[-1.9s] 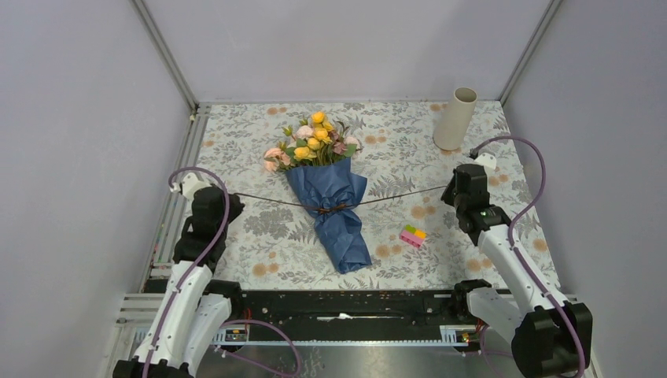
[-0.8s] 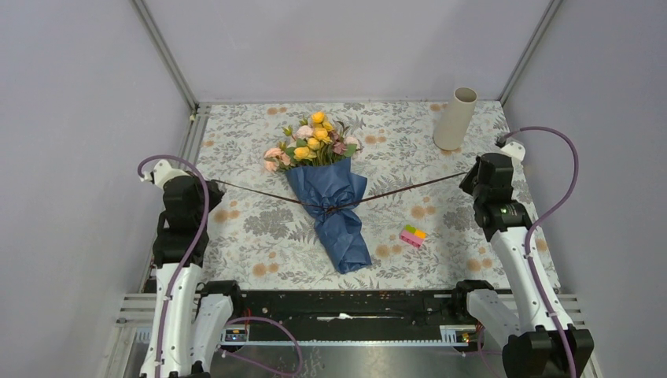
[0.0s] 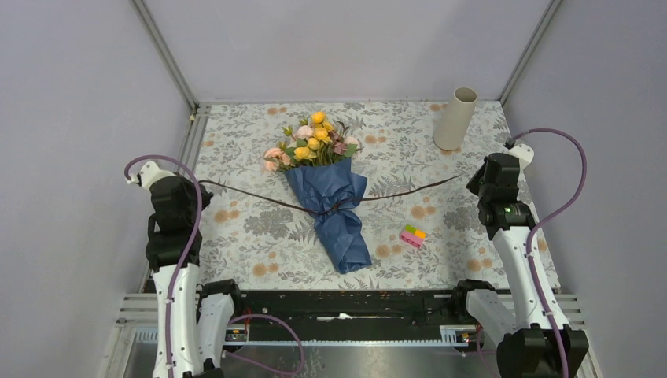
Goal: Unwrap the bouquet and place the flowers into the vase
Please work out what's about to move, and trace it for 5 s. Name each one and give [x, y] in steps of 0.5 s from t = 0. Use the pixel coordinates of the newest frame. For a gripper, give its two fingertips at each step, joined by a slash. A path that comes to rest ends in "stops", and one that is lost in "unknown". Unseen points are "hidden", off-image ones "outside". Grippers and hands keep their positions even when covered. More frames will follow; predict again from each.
robot's left gripper: [201, 186]/[201, 185] [193, 182]/[193, 182] [189, 197]/[216, 177] [250, 200]/[278, 192] [292, 203]/[315, 197] [313, 202]/[327, 198] [323, 207]/[333, 203] [321, 208]/[335, 205] [325, 216]/[334, 216] [334, 223]/[341, 224] [335, 229]/[340, 230]
robot's right gripper: [480, 177]/[480, 177] [480, 178]/[480, 178] [455, 173]/[483, 188] [403, 190]/[428, 195] [353, 224]/[369, 222] [339, 239]/[352, 235] [351, 250]/[351, 250] [360, 251]/[366, 249] [364, 211]/[388, 208] [353, 215]/[375, 207] [361, 207]/[365, 206]

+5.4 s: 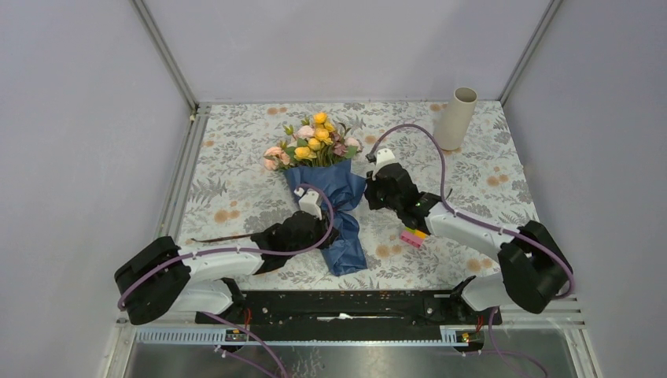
flower bouquet in blue wrapping paper: [323, 189] [323, 189] [323, 189] [323, 189] [323, 189] [330, 187] [339, 185] [344, 185] stops
dark brown ribbon: [329, 215] [330, 214] [330, 215] [329, 215] [329, 215] [334, 209] [340, 203] [342, 203] stops
robot's left gripper: [335, 231]/[339, 232] [335, 237]/[337, 237] [333, 238]/[335, 238] [332, 239]/[334, 239] [332, 239]/[333, 240] [331, 240]/[333, 240] [329, 243]/[330, 243] [324, 234]/[339, 236] [303, 207]/[329, 208] [296, 189]/[322, 192] [303, 199]/[324, 199]
robot's right gripper: [366, 192]/[366, 192] [358, 165]/[358, 165] [368, 213]/[389, 207] [366, 210]/[387, 202] [365, 206]/[377, 200] [376, 187]/[376, 187] [376, 157]/[376, 157] [368, 165]/[385, 161] [383, 183]/[412, 178] [380, 207]/[403, 199] [346, 209]/[358, 202]

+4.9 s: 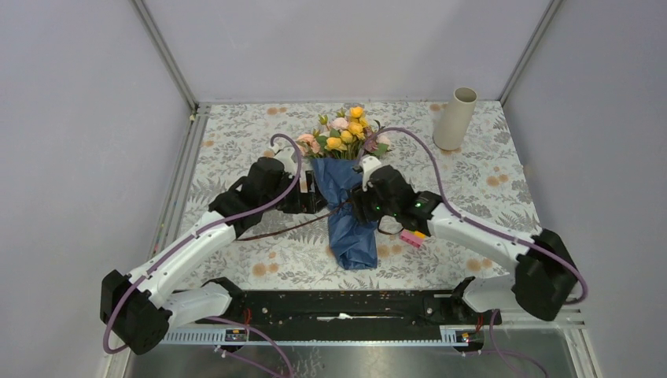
robot's left gripper: [304, 201]/[327, 202] [301, 200]/[319, 199] [300, 200]/[318, 198] [285, 193]/[304, 192] [281, 191]/[300, 190] [279, 191]/[298, 189] [283, 195]/[301, 194] [306, 202]/[322, 202] [319, 203]/[336, 204] stops
robot's right gripper: [352, 212]/[367, 204] [341, 203]/[351, 196] [345, 204]/[353, 199] [350, 211]/[357, 206] [348, 208]/[356, 202] [346, 207]/[353, 201] [355, 201]/[355, 201] [360, 200]/[360, 200] [358, 206]/[364, 203] [359, 206]/[369, 200] [363, 197]/[374, 191]

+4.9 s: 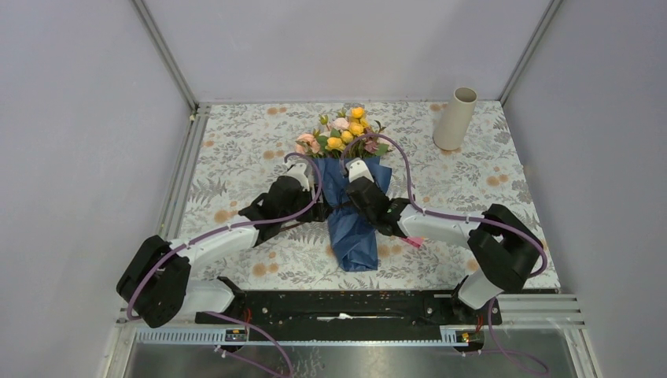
robot's left gripper: [315, 208]/[332, 209] [322, 203]/[339, 205] [331, 202]/[345, 206] [340, 199]/[352, 203] [344, 199]/[353, 203] [349, 200]/[351, 200] [346, 196]/[347, 197] [342, 196]/[345, 197] [338, 198]/[349, 201] stops
robot's right gripper: [362, 199]/[372, 193] [367, 194]/[377, 190] [378, 193]/[382, 191] [387, 191]/[387, 191] [390, 193]/[390, 193] [392, 192]/[392, 192] [389, 193]/[392, 192] [367, 195]/[376, 191] stops

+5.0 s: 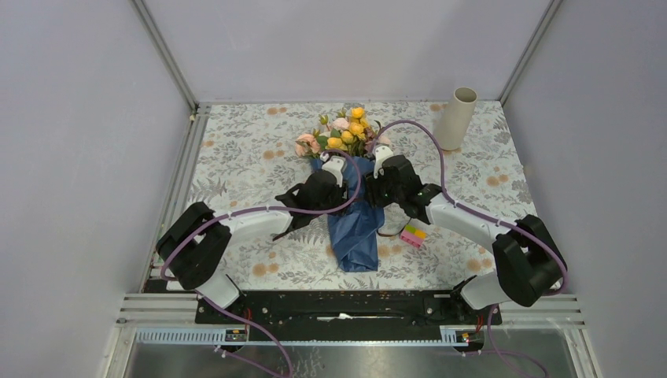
robot's left gripper: [341, 201]/[350, 203] [343, 198]/[350, 200] [346, 201]/[349, 202] [344, 195]/[345, 195] [338, 201]/[339, 201] [339, 203]/[339, 203] [339, 203]/[339, 203] [339, 202]/[339, 202] [334, 208]/[335, 208] [332, 212]/[332, 212] [328, 209]/[329, 209]
robot's right gripper: [365, 197]/[375, 192] [366, 198]/[374, 194] [366, 197]/[374, 194] [369, 195]/[376, 191] [366, 197]/[375, 193] [359, 198]/[368, 193] [357, 201]/[366, 197] [360, 203]/[364, 200] [358, 202]/[362, 199] [356, 201]/[358, 200] [366, 196]/[366, 196]

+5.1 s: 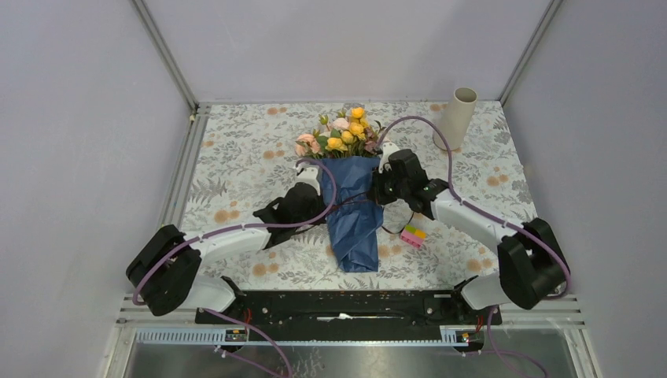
dark brown ribbon: [353, 204] [351, 203] [353, 201] [355, 209] [355, 210] [355, 210] [356, 210] [354, 209] [351, 210] [344, 214] [342, 215]
robot's left gripper: [327, 209]/[327, 209] [307, 210]/[307, 210] [303, 212]/[304, 212] [300, 201]/[328, 206] [333, 201]/[356, 215] [357, 209]/[365, 215] [356, 210]/[364, 216] [351, 207]/[351, 207] [304, 207]/[305, 207] [266, 220]/[268, 219] [253, 224]/[277, 211]
robot's right gripper: [368, 194]/[368, 194] [385, 193]/[385, 193] [397, 193]/[397, 193] [396, 196]/[396, 196] [395, 197]/[395, 197] [395, 198]/[395, 198] [398, 201]/[398, 201] [406, 203]/[406, 203] [413, 205]/[413, 205] [421, 210]/[423, 211] [410, 201]/[438, 205]

